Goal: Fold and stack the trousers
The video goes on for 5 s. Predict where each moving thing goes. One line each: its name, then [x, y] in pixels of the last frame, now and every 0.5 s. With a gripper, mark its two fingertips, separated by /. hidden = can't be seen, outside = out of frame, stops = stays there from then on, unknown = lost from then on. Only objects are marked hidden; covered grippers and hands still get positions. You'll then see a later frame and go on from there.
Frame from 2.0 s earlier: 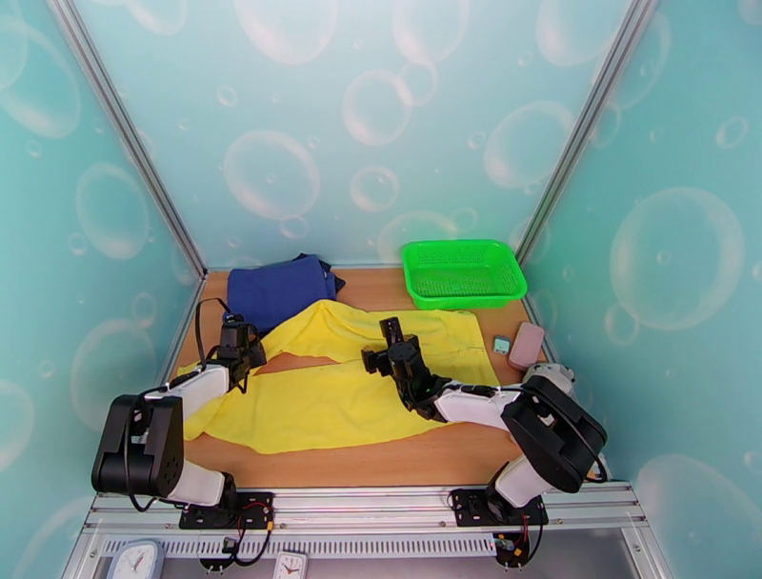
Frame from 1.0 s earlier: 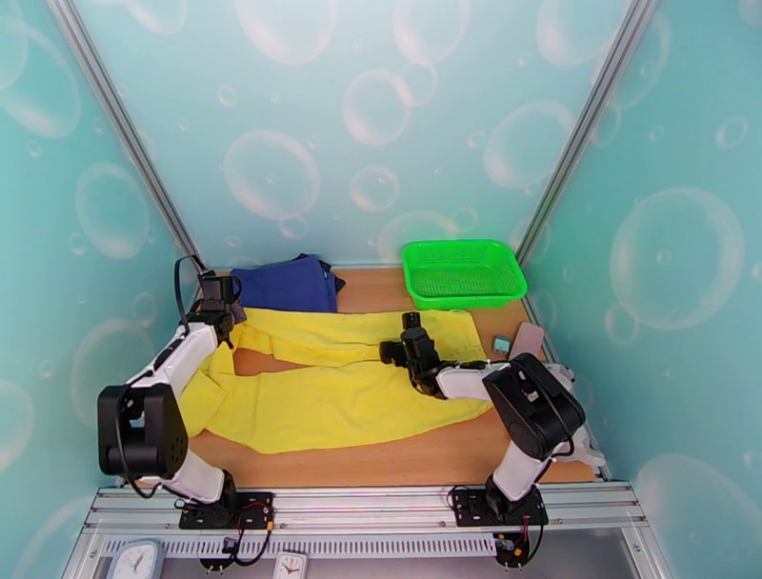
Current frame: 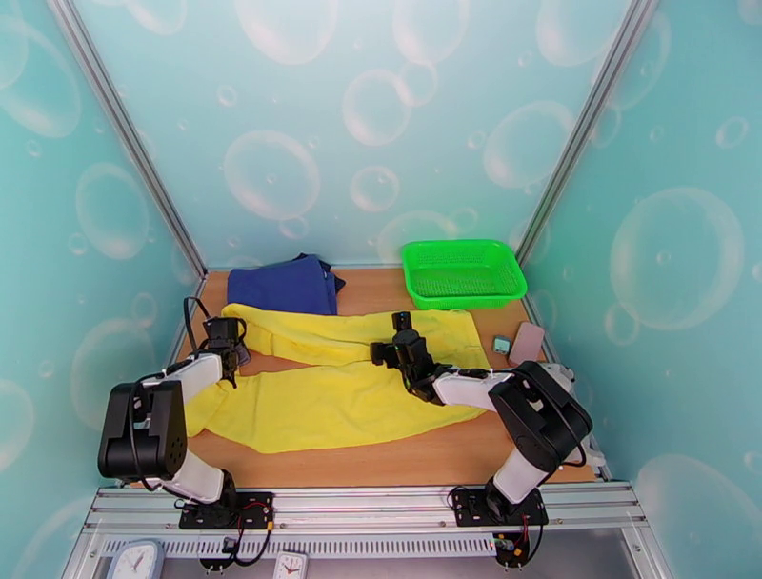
left gripper: [218, 366]/[242, 357] [226, 368]/[243, 359] [229, 363]/[235, 360] [208, 319]/[214, 316] [194, 323]/[200, 319] [182, 325]/[202, 310] [190, 362]/[214, 345] [182, 374]/[198, 353] [178, 371]/[190, 355] [176, 365]/[184, 355] [172, 357]/[176, 352]

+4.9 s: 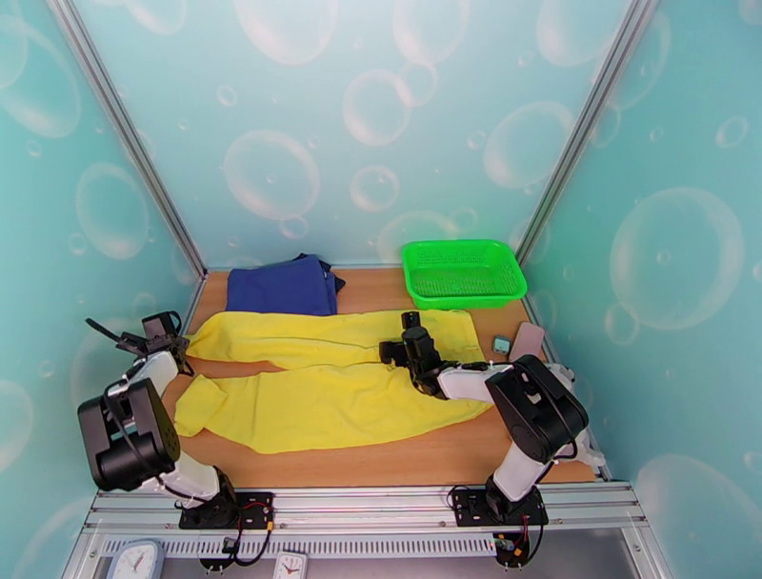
left gripper: [175, 360]/[179, 355] [161, 347]/[164, 342] [177, 356]/[181, 351] [181, 350]/[185, 345] [177, 336]/[180, 331] [181, 329]/[185, 324] [189, 313]/[193, 309] [193, 330]/[213, 308] [204, 377]/[227, 355] [198, 405]/[217, 382] [191, 402]/[203, 386]
right gripper: [387, 349]/[425, 347] [401, 342]/[437, 345] [402, 343]/[438, 347] [405, 342]/[441, 345] [407, 342]/[445, 347] [408, 342]/[448, 348] [408, 342]/[449, 349] [392, 345]/[438, 345] [373, 349]/[422, 341] stops

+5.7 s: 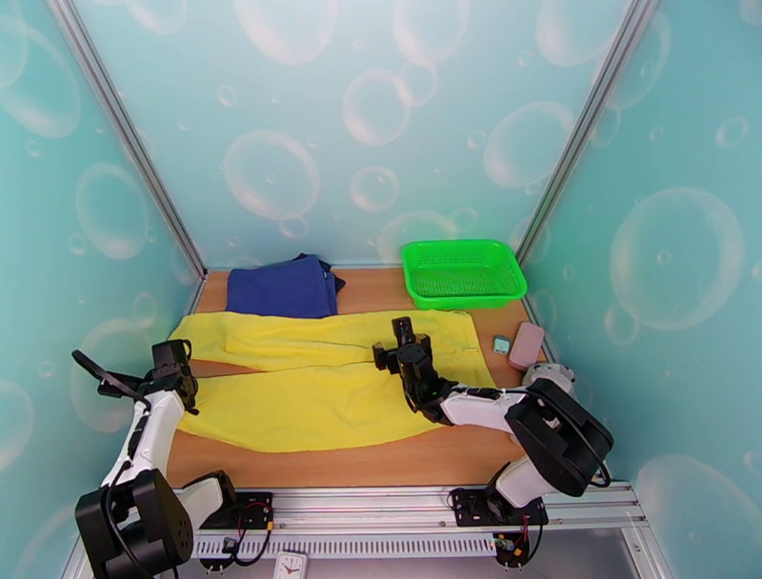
left gripper: [180, 398]/[183, 392] [192, 403]/[206, 387] [202, 408]/[226, 384] [202, 413]/[230, 387] [201, 412]/[228, 387] [202, 409]/[225, 388] [198, 398]/[214, 384] [182, 375]/[195, 362] [180, 367]/[201, 347] [200, 393]/[231, 369] [193, 413]/[222, 380]
right gripper: [377, 349]/[424, 342] [378, 349]/[424, 341] [379, 349]/[424, 341] [380, 350]/[424, 342] [380, 351]/[423, 343] [379, 351]/[423, 343] [380, 351]/[423, 343] [382, 350]/[426, 343] [383, 349]/[427, 342] [371, 356]/[413, 346] [327, 387]/[358, 370]

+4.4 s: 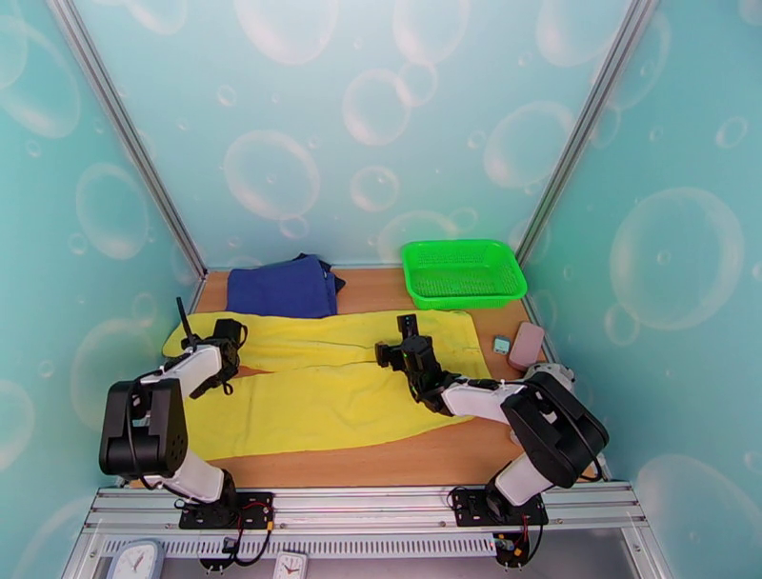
left gripper: [201, 388]/[232, 367] [195, 411]/[226, 379] [187, 419]/[210, 385] [180, 421]/[199, 386] [174, 415]/[191, 381] [178, 409]/[198, 375] [181, 403]/[205, 368] [187, 399]/[213, 366] [193, 394]/[221, 363] [186, 390]/[207, 364] [193, 366]/[227, 344]
right gripper: [381, 349]/[425, 342] [333, 381]/[367, 365] [316, 391]/[345, 374] [323, 377]/[353, 364] [325, 374]/[356, 362] [326, 375]/[356, 363] [326, 376]/[356, 363] [327, 378]/[357, 365] [327, 379]/[357, 366] [324, 387]/[352, 373] [338, 382]/[369, 367]

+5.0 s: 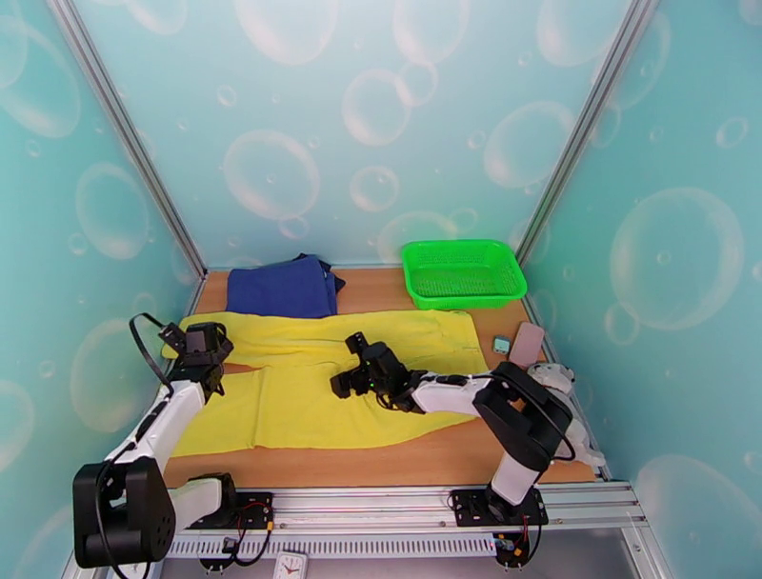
yellow trousers: [324, 379] [324, 379] [325, 391] [325, 397] stops
left gripper: [193, 366]/[227, 344] [226, 398]/[258, 376] [221, 406]/[251, 383] [220, 385]/[255, 363] [228, 359]/[262, 341] [209, 335]/[242, 316] [188, 307]/[214, 288] [185, 309]/[205, 293] [183, 313]/[200, 300] [186, 317]/[202, 306] [190, 318]/[207, 306]
right gripper: [338, 382]/[369, 367] [389, 351]/[424, 353] [408, 356]/[451, 346] [401, 348]/[438, 340] [370, 357]/[406, 351] [401, 350]/[438, 352] [400, 352]/[437, 353] stops

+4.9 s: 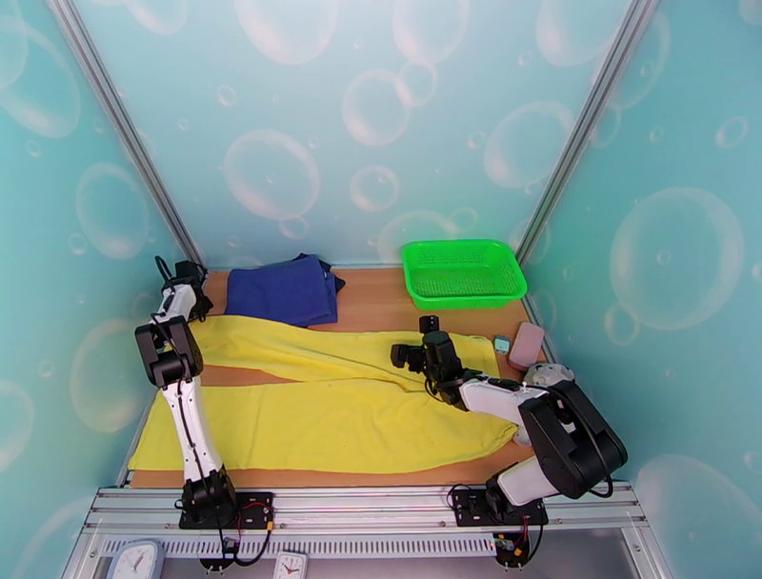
left gripper: [190, 318]/[207, 306] [186, 314]/[206, 300] [185, 298]/[210, 281] [192, 316]/[214, 303] [186, 305]/[205, 290] [194, 318]/[207, 304] [197, 318]/[210, 305] [204, 316]/[216, 303] [212, 326]/[223, 315] [206, 321]/[217, 309] [207, 321]/[218, 309]

